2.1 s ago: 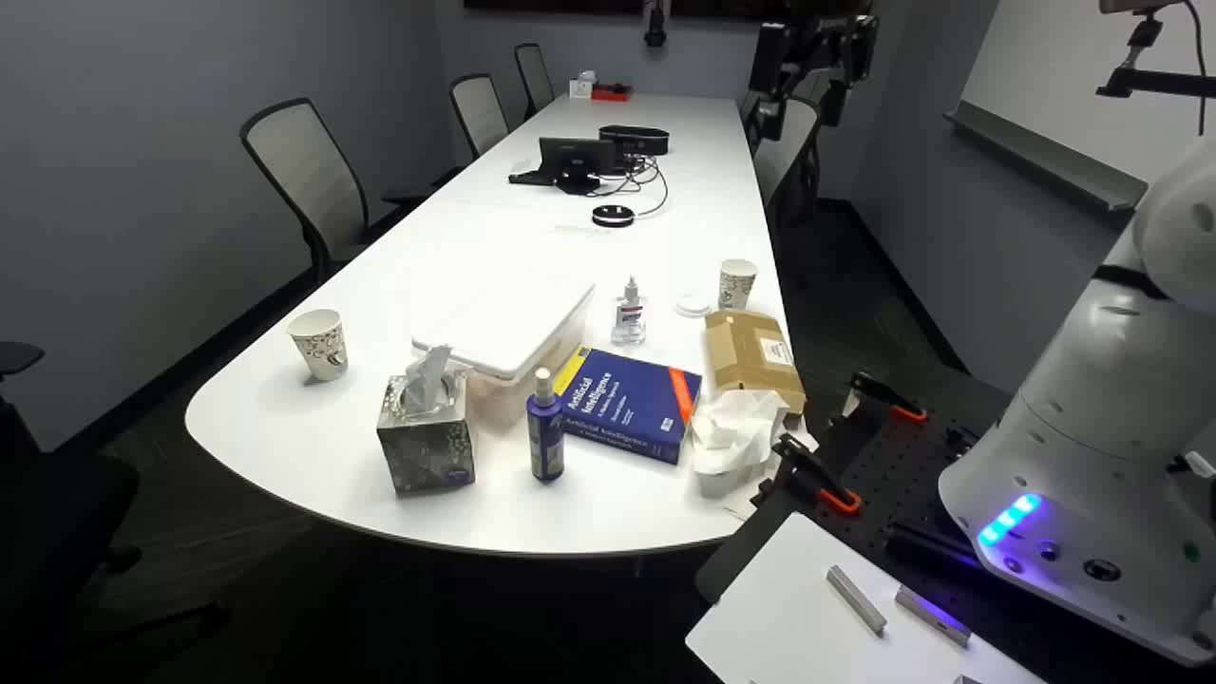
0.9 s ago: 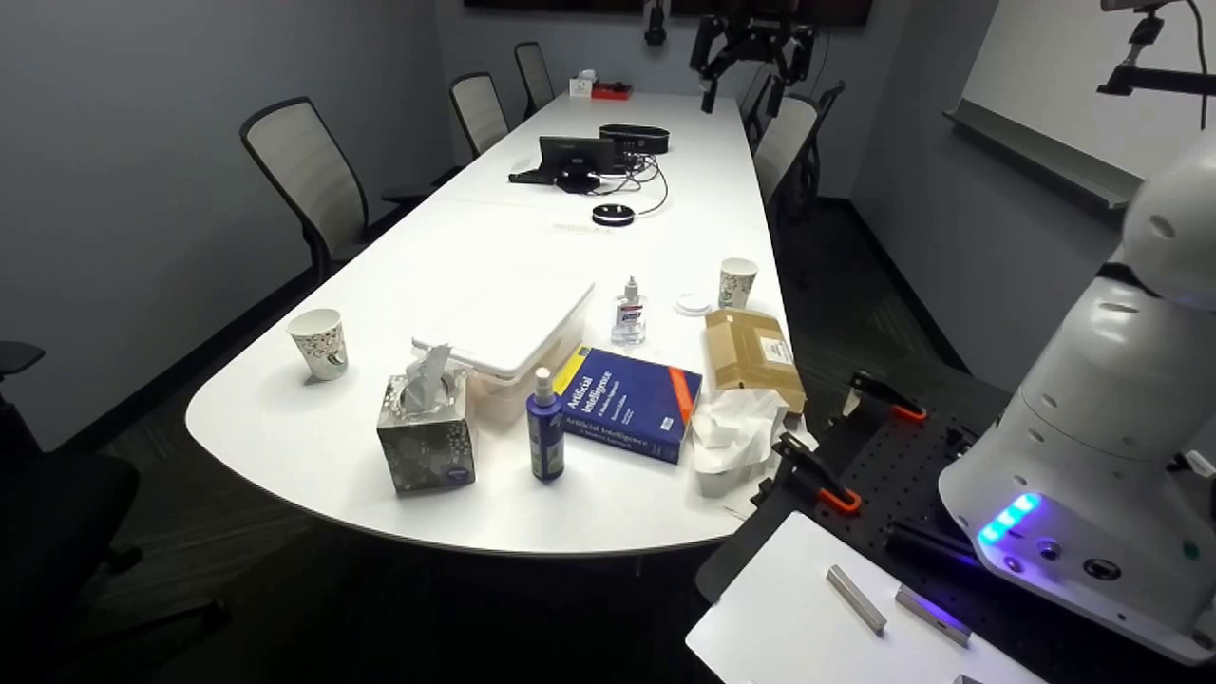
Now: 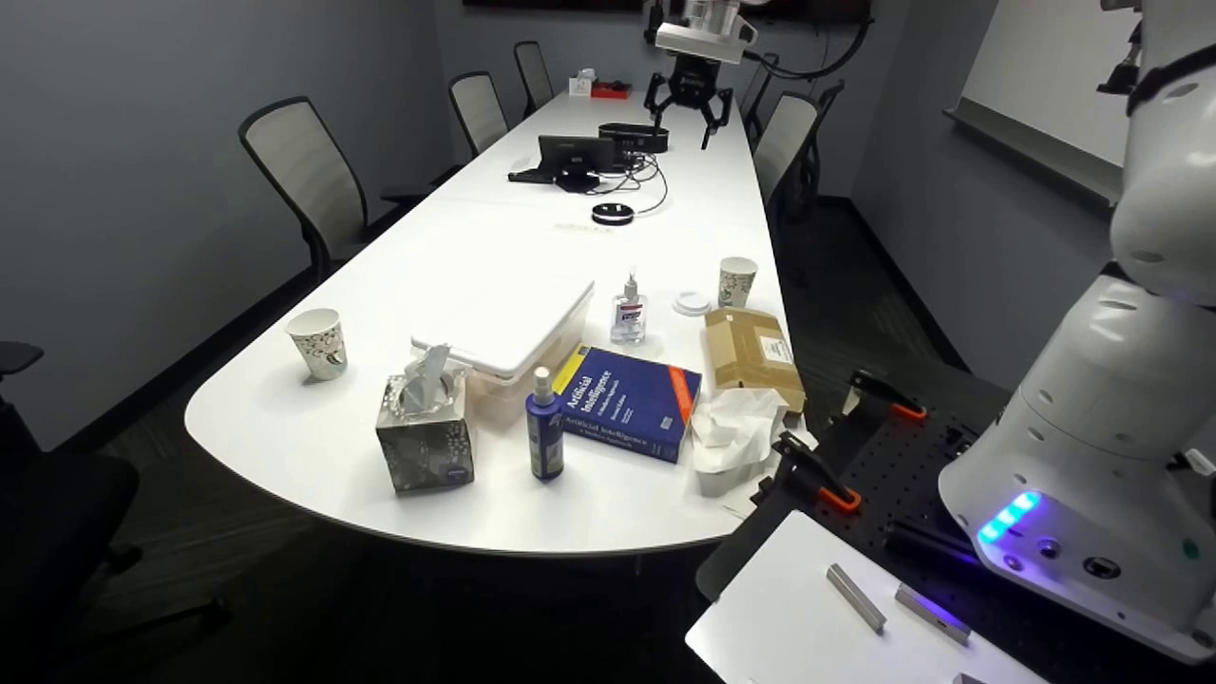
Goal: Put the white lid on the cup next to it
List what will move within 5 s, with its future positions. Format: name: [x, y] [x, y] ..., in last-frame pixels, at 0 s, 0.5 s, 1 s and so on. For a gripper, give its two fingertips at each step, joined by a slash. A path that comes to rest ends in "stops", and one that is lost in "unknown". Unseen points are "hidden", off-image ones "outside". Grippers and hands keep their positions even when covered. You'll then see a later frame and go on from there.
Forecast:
gripper: [702, 149]/[657, 138] [696, 196]/[659, 182] [692, 224]/[657, 209] [692, 227]/[657, 213] [685, 248]/[653, 235] [685, 259]/[658, 245] [692, 280]/[666, 268] [695, 293]/[670, 281] stops

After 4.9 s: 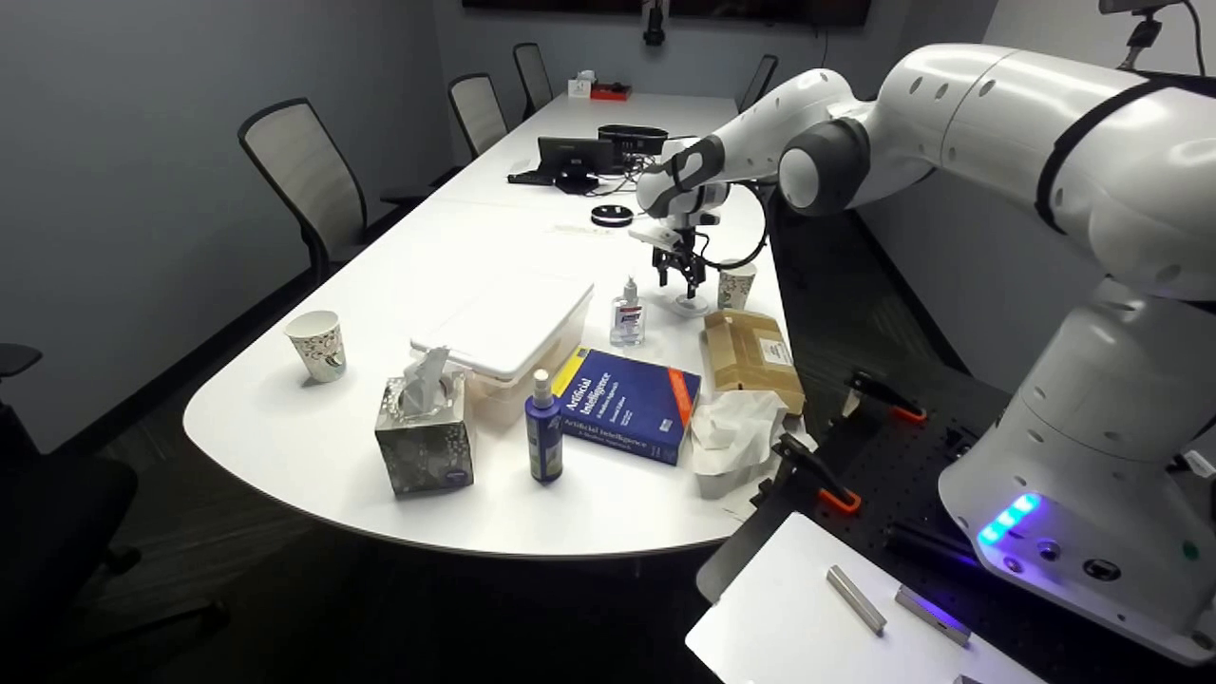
white plastic cup lid: [692, 304] [692, 304] [692, 304] [690, 304] [690, 304] [684, 288] [684, 260] [699, 245] [722, 247] [727, 252] [732, 260]
gripper: [692, 297]/[666, 285] [692, 297]/[666, 286] [696, 300]/[672, 290] [688, 300]/[678, 296] [685, 298]/[684, 298] [680, 281]/[679, 281] [677, 252]/[676, 252] [690, 233]/[688, 233] [719, 240]/[718, 240] [722, 246]/[721, 246] [726, 254]/[725, 253]

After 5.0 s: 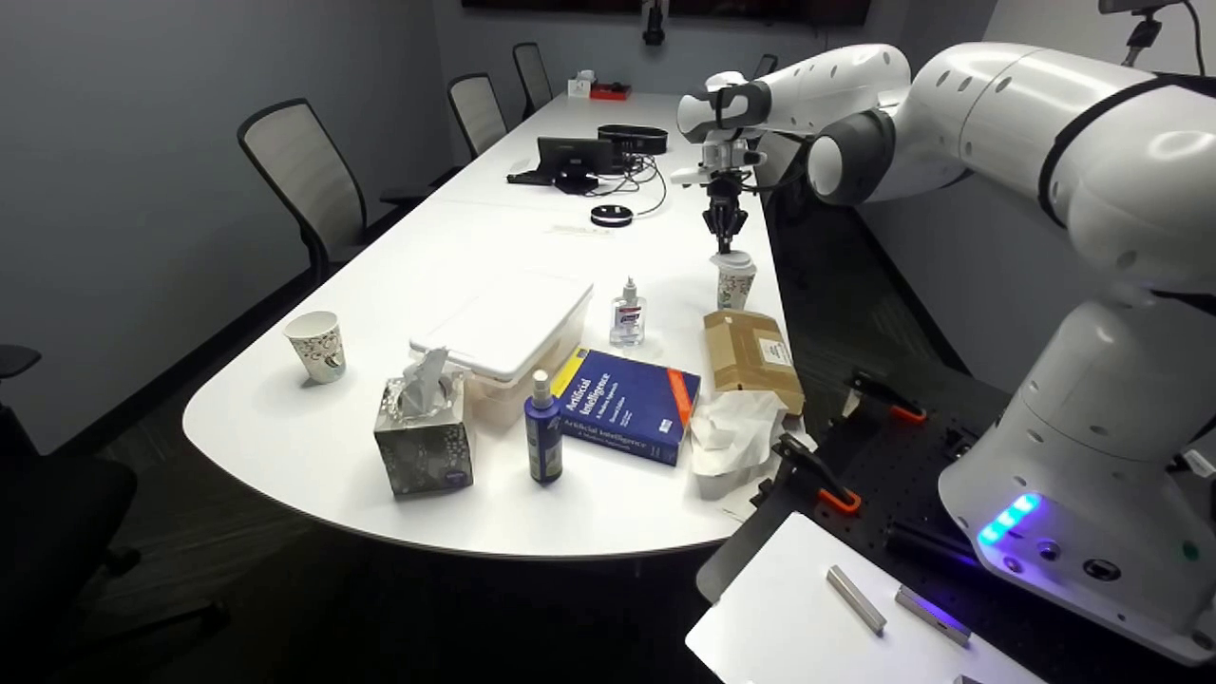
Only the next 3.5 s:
gripper: [726, 254]/[725, 253] [727, 252]/[726, 252] [731, 251]/[730, 251] [732, 251]/[731, 251] [734, 252]/[728, 251] [741, 250]/[721, 246] [741, 238]/[717, 232] [731, 200]/[707, 192]

